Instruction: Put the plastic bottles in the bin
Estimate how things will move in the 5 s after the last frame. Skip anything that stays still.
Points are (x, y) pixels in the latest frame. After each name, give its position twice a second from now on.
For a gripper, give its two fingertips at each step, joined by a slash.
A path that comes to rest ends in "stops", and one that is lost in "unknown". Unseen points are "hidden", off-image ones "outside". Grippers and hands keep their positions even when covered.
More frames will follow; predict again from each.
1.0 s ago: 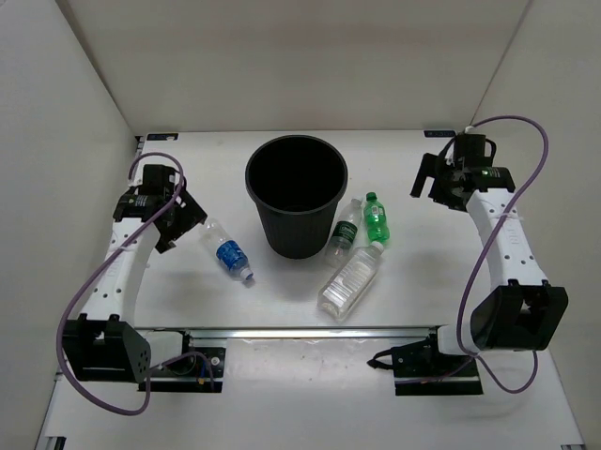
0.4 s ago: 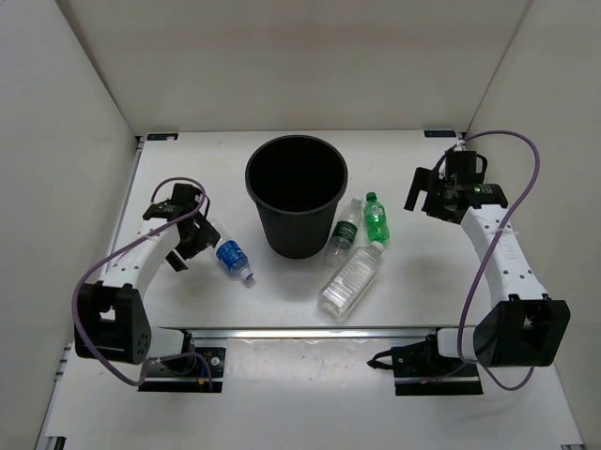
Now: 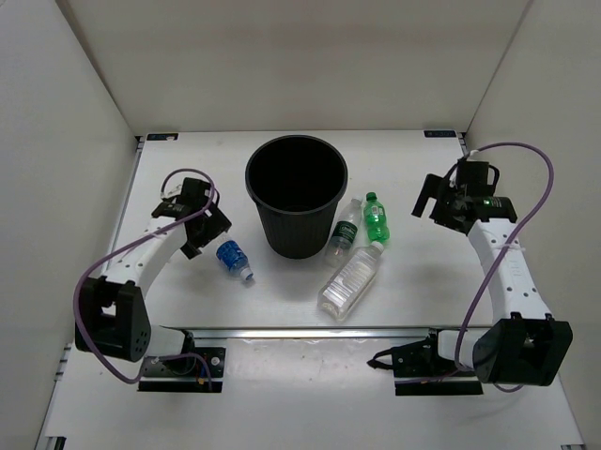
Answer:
clear bottle with blue label: (227, 250) (227, 253) (218, 235) (245, 117) (275, 133) (285, 159) (285, 187) (285, 196) (285, 196) (287, 197) (284, 192)
small green bottle: (376, 218) (376, 218) (376, 218) (379, 219) (384, 219) (388, 217) (392, 215) (375, 171) (310, 181) (306, 206) (306, 205)
black bin: (296, 195) (296, 195) (296, 195) (316, 185) (307, 187) stops
robot's left gripper: (200, 250)/(224, 231) (207, 254)/(228, 238) (199, 230)/(216, 218) (217, 97)/(241, 87) (249, 103)/(273, 99) (265, 122)/(300, 121) (157, 169)/(186, 148) (187, 245)/(213, 228) (192, 246)/(219, 231) (190, 246)/(218, 231) (184, 209)/(212, 194)
robot's right gripper: (417, 212)/(451, 225) (417, 214)/(451, 228) (417, 218)/(451, 232) (387, 220)/(418, 229) (382, 209)/(412, 217) (376, 215)/(406, 222) (382, 217)/(398, 221) (359, 126)/(381, 125) (296, 146)/(328, 136) (374, 152)/(409, 157) (368, 192)/(397, 204)

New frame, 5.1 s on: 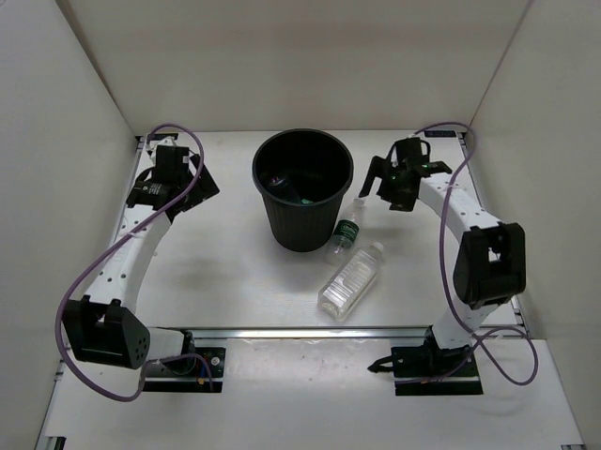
clear bottle with dark green label: (346, 231) (346, 232) (356, 187) (353, 130) (312, 160) (303, 179) stops
large clear square bottle: (350, 281) (350, 281) (351, 282) (352, 282) (352, 282) (352, 282) (352, 282) (354, 279) (357, 272) (384, 142) (337, 126)
robot's left gripper: (182, 205)/(211, 190) (178, 203)/(207, 187) (177, 204)/(206, 189) (190, 243)/(218, 230) (188, 227)/(217, 213) (188, 208)/(218, 195) (197, 221)/(227, 210) (195, 227)/(224, 216) (193, 230)/(222, 218) (191, 231)/(220, 218) (188, 230)/(216, 216)
robot's right gripper: (361, 195)/(390, 207) (347, 207)/(370, 217) (368, 199)/(384, 206) (355, 76)/(378, 79) (305, 120)/(345, 114) (370, 203)/(405, 217) (374, 236)/(397, 261) (370, 249)/(387, 266) (379, 242)/(389, 251) (433, 71)/(448, 79) (346, 101)/(362, 102)

